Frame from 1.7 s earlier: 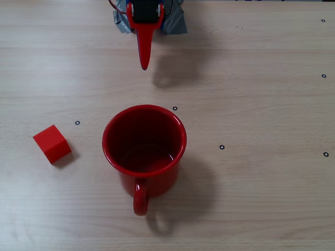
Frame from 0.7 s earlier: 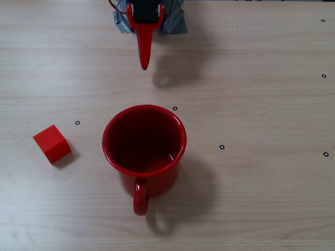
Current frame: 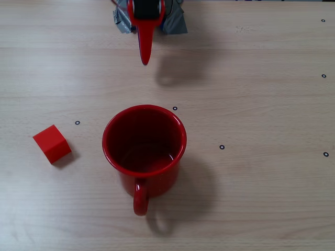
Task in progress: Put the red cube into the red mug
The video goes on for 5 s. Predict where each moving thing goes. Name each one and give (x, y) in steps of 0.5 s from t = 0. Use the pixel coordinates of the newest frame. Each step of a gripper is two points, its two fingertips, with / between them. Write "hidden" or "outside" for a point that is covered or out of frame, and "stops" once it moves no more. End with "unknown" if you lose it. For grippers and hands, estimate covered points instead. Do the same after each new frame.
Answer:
red and blue gripper: (145, 64)/(145, 65) outside outside (117, 28)/(119, 29) (83, 47)/(87, 47) (44, 73)/(52, 71) (18, 102)/(50, 87) (3, 124)/(58, 97) (12, 136)/(66, 108) (22, 148)/(72, 119) (27, 156)/(74, 128)

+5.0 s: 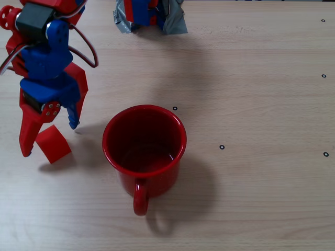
red cube: (52, 144) (52, 144) (54, 143) (56, 141) (47, 127) (38, 112) (28, 97) (44, 66) (91, 62) (131, 83) (142, 111)
red and blue gripper: (27, 156)/(74, 128) (24, 161)/(69, 135) (34, 159)/(70, 137) (44, 156)/(71, 137) (36, 142)/(62, 123) (26, 128)/(52, 108) (16, 114)/(43, 93) (39, 80)/(54, 63) (91, 76)/(97, 60) (133, 100)/(133, 81) (146, 130)/(144, 108)

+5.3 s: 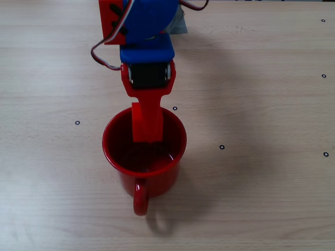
red cube: (147, 122) (147, 130) (148, 154) stops
red and blue gripper: (151, 142)/(149, 119) (149, 147)/(147, 122) (140, 156)/(139, 123) (136, 135)/(136, 123) (133, 117)/(133, 116) (121, 66)/(122, 66) (123, 24)/(123, 26) (138, 21)/(138, 25) (149, 65)/(148, 68) (151, 69)/(150, 71) (149, 69)/(148, 71)

